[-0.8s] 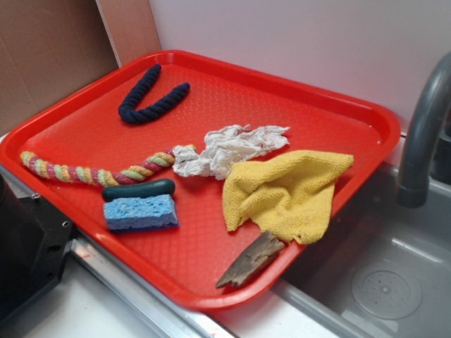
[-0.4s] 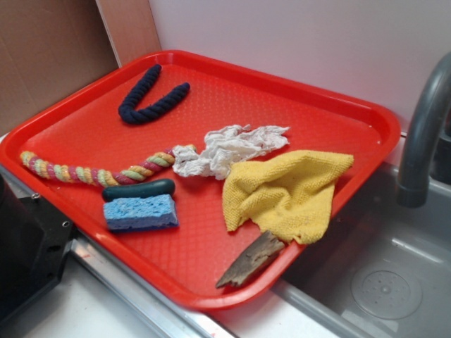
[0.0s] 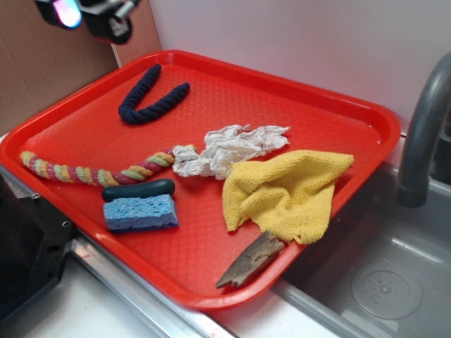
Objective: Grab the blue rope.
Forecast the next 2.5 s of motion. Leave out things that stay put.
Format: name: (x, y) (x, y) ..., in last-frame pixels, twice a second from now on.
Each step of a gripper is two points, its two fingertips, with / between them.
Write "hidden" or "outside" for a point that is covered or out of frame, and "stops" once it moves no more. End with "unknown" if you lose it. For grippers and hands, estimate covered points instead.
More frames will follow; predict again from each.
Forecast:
dark blue rope: (149, 99) (149, 99) (149, 99) (149, 99) (150, 101) (143, 108)
robot's right gripper: (65, 29)/(105, 41) (144, 81)/(178, 93) (142, 90)/(169, 105) (148, 99)/(174, 114) (166, 107)/(189, 121) (149, 126)/(163, 131)

